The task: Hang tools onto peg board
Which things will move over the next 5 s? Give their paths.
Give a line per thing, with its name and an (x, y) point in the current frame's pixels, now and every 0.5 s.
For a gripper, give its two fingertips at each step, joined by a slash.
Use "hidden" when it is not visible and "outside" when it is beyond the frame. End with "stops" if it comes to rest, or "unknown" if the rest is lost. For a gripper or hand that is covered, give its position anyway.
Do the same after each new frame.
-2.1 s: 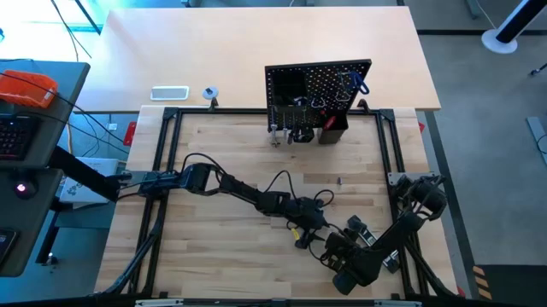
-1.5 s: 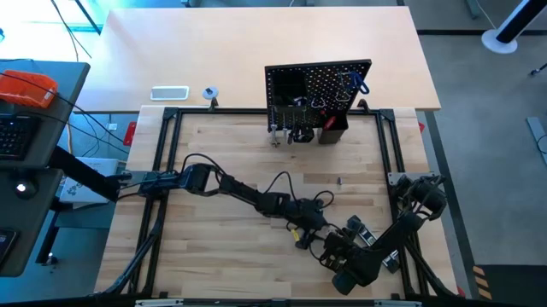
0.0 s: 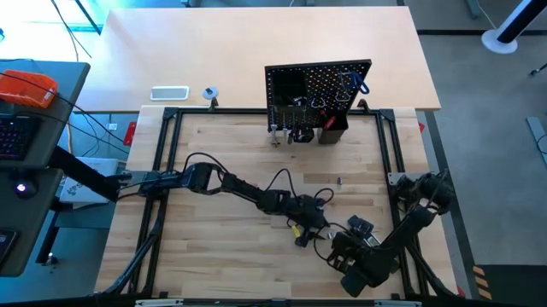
small silver socket: (331, 235) hidden hidden hidden (328, 229) hidden hidden hidden hidden (321, 230) (320, 223)
short chrome socket: hidden hidden hidden hidden hidden (337, 211) (338, 214) (339, 220) (341, 228) hidden hidden
robot's left gripper: (329, 228)/(325, 240) (329, 228)/(325, 240) (329, 229)/(325, 241) (329, 229)/(325, 241) (327, 230)/(324, 237) (326, 230)/(325, 235) (327, 228)/(323, 238) (323, 224)/(318, 235) (322, 230)/(320, 235) (322, 230)/(320, 234) (322, 223)/(320, 227)
robot's right gripper: (340, 238)/(343, 231) (336, 236)/(340, 229) (329, 239)/(333, 233) (326, 241)/(330, 234) (327, 242)/(331, 235) (328, 241)/(332, 234) (331, 244)/(335, 237) (332, 245)/(335, 238) (334, 245)/(338, 238) (343, 245)/(347, 239) (342, 246)/(346, 239)

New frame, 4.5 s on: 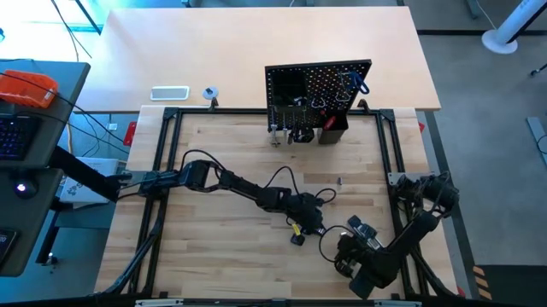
small silver socket: (321, 230) (321, 224) (303, 186) (284, 145) (272, 119) hidden hidden hidden (278, 92) stops
robot's left gripper: (322, 230)/(320, 234) (321, 224)/(320, 228) (319, 209)/(317, 213) (311, 153)/(311, 158) (287, 87)/(289, 93) (289, 76)/(291, 82) (291, 75)/(294, 88) (296, 102)/(297, 119) (294, 168)/(288, 182) (294, 193)/(290, 205) (297, 199)/(294, 211)

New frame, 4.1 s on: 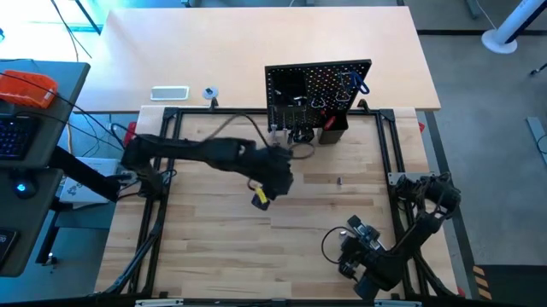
robot's left gripper: (292, 178)/(286, 190) (295, 195)/(291, 206) (297, 200)/(294, 211) (297, 200)/(294, 211) (296, 202)/(293, 214) (297, 203)/(294, 214) (297, 203)/(294, 214) (299, 204)/(296, 215) (303, 209)/(296, 218) (299, 213)/(290, 219) (300, 212)/(289, 218)
robot's right gripper: (343, 245)/(347, 239) (341, 247)/(346, 241) (336, 242)/(344, 236) (336, 233)/(344, 229) (334, 226)/(342, 221) (332, 226)/(339, 221) (333, 226)/(336, 224) (328, 227)/(330, 224) (314, 229)/(316, 225) (302, 224)/(303, 220) (292, 226)/(292, 223)

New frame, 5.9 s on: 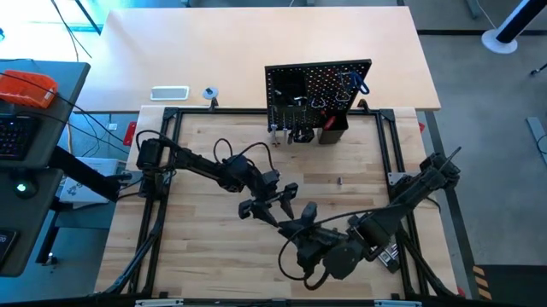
short chrome socket: hidden hidden hidden hidden (279, 220) (277, 206) (277, 158) (279, 102) (285, 85) (294, 93) (297, 97)
robot's left gripper: (294, 219)/(280, 225) (293, 224)/(277, 231) (286, 227)/(278, 231) (284, 228)/(280, 230) (284, 224)/(280, 225) (281, 212)/(277, 214) (278, 178)/(275, 182) (280, 94)/(280, 98) (291, 79)/(292, 83) (292, 73)/(295, 83) (284, 72)/(286, 84)
robot's right gripper: (279, 228)/(279, 225) (272, 225)/(272, 222) (271, 224)/(270, 221) (272, 225)/(271, 220) (281, 224)/(282, 217) (294, 222)/(297, 214) (310, 220)/(313, 211) (312, 216)/(316, 208) (311, 217)/(314, 209) (311, 217)/(315, 209) (320, 210)/(325, 203)

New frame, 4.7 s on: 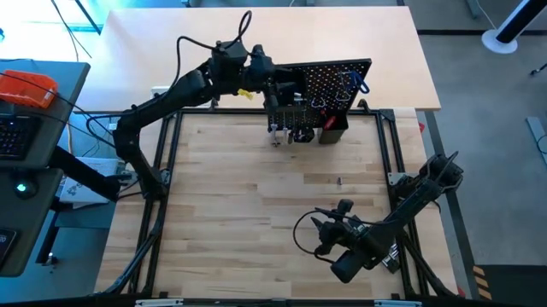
robot's left gripper: (290, 72)/(294, 82) (275, 86)/(277, 99) (282, 132)/(281, 145) (291, 180)/(288, 192) (288, 190)/(285, 201) (273, 187)/(271, 198) (269, 188)/(267, 198) (267, 185)/(265, 195) (270, 181)/(269, 191) (273, 183)/(271, 193) (273, 186)/(272, 195)
robot's right gripper: (311, 216)/(315, 208) (330, 208)/(335, 201) (343, 206)/(348, 200) (349, 203)/(354, 196) (342, 199)/(346, 192) (315, 202)/(317, 194) (296, 211)/(294, 203) (318, 201)/(317, 193) (338, 189)/(341, 180) stops

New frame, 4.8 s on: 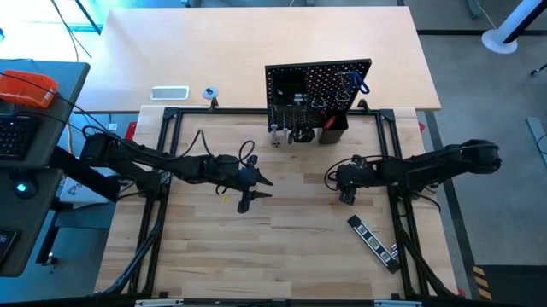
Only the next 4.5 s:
slim steel socket: hidden hidden hidden (311, 184) (302, 151) (291, 101) hidden hidden hidden (297, 92)
robot's right gripper: (338, 185)/(341, 176) (337, 183)/(339, 178) (331, 184)/(332, 180) (310, 188)/(311, 183) (299, 157)/(301, 150) (287, 97)/(290, 91) (286, 88)/(289, 81) (289, 90)/(292, 82) (288, 92)/(293, 81) (310, 111)/(315, 98)

